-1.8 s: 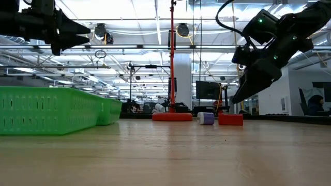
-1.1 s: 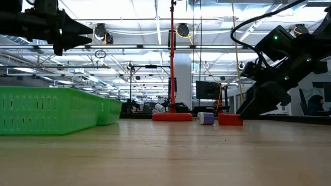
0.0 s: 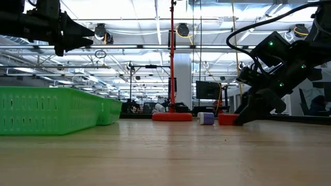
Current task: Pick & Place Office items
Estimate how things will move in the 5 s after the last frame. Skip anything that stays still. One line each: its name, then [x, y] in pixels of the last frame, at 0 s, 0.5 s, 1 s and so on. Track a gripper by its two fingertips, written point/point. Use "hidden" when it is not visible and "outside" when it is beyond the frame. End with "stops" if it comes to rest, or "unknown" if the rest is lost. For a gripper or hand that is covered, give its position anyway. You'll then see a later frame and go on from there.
red charger plug: [231, 119] [231, 119] [230, 119] [230, 119] [230, 119] [223, 104] [216, 83] [212, 62] [205, 52] [199, 49] [193, 51]
robot's left gripper: [94, 42]/[95, 35] [94, 42]/[95, 35] [94, 42]/[95, 35] [94, 42]/[95, 35] [94, 42]/[95, 35] [94, 43]/[95, 35] [95, 49]/[97, 41] [97, 51]/[99, 42] [99, 67]/[103, 56] [112, 66]/[115, 53] [134, 60]/[138, 46]
robot's right gripper: [237, 121]/[234, 119] [236, 121]/[234, 119] [236, 120]/[234, 119] [236, 120]/[234, 119] [236, 120]/[233, 119] [229, 105]/[227, 105] [221, 85]/[219, 87] [216, 62]/[212, 66] [208, 51]/[204, 54] [201, 52]/[198, 53] [191, 59]/[189, 57]

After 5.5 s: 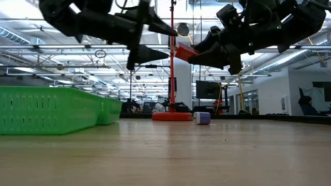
red charger plug: [187, 53] [187, 53] [187, 54] [187, 54] [170, 57] [150, 61] [130, 65] [116, 73] [104, 82] [97, 88] [99, 90]
robot's left gripper: [169, 56]/[178, 35] [185, 58]/[195, 40] [186, 57]/[192, 46] [186, 57]/[193, 44] [184, 53]/[189, 45] [161, 48]/[166, 44] [134, 62]/[138, 58] [101, 85]/[105, 80] [100, 90]/[104, 85] stops

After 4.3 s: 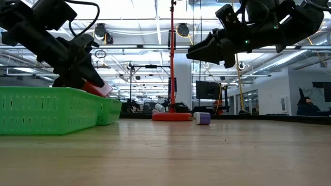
red charger plug: [97, 87] [98, 90] [100, 92] [102, 94] hidden hidden hidden hidden hidden hidden hidden
robot's left gripper: [100, 90]/[104, 85] [100, 90]/[104, 85] [98, 92]/[106, 82] [97, 92]/[105, 82] [88, 98]/[97, 93] [98, 85]/[106, 78] [111, 58]/[116, 48] [112, 54]/[117, 45] stops
robot's right gripper: [189, 56]/[190, 52] [189, 56]/[190, 52] [189, 56]/[190, 52] [189, 57]/[190, 53] [189, 57]/[190, 53] [193, 69]/[193, 66] [206, 93]/[204, 94] [206, 116]/[204, 113] [209, 121]/[205, 119] [206, 115]/[204, 115] [207, 118]/[206, 117]

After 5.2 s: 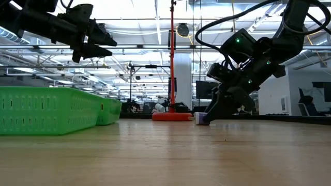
purple and white charger plug: [202, 119] [200, 100] [195, 69] [192, 51] [191, 39] [190, 38] [190, 36] [190, 36] [187, 37] [173, 35] [125, 65]
robot's left gripper: [112, 53]/[117, 44] [112, 53]/[117, 44] [122, 47]/[124, 36] [143, 44]/[143, 39] [177, 36]/[179, 28] [186, 38]/[189, 30] [186, 37]/[190, 29] [187, 36]/[189, 32] [185, 33]/[188, 29] [169, 36]/[172, 32] [119, 69]/[121, 66]
robot's right gripper: [207, 118]/[206, 117] [204, 100]/[203, 100] [199, 66]/[198, 68] [194, 44]/[193, 47] [194, 39]/[192, 42] [194, 37]/[192, 41] [194, 34]/[192, 37] [194, 34]/[192, 38] [194, 39]/[192, 45] [199, 40]/[196, 47] [204, 37]/[203, 43]

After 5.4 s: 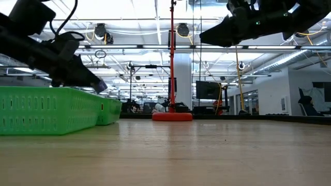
flat blue item: hidden hidden hidden hidden hidden hidden hidden hidden hidden [304, 81] [231, 6]
robot's left gripper: [97, 84]/[100, 81] [92, 93]/[96, 90] [93, 89]/[97, 87] [104, 67]/[106, 62] [87, 33]/[81, 19] [87, 44]/[85, 33] [87, 44]/[85, 33] [87, 45]/[85, 32] [87, 45]/[85, 32] [88, 39]/[85, 27] [94, 4]/outside
robot's right gripper: [201, 37]/[202, 42] [201, 38]/[202, 44] [202, 39]/[202, 44] [203, 43]/[203, 48] [237, 3]/[218, 17] [301, 1]/[272, 24] outside outside outside [292, 72]/[283, 75] outside/[221, 5]

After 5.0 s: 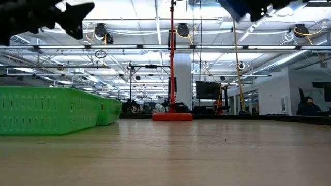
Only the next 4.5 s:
robot's left gripper: [94, 4]/outside outside outside outside outside outside outside outside outside outside
robot's right gripper: outside/[221, 5] outside outside outside outside outside outside outside outside outside

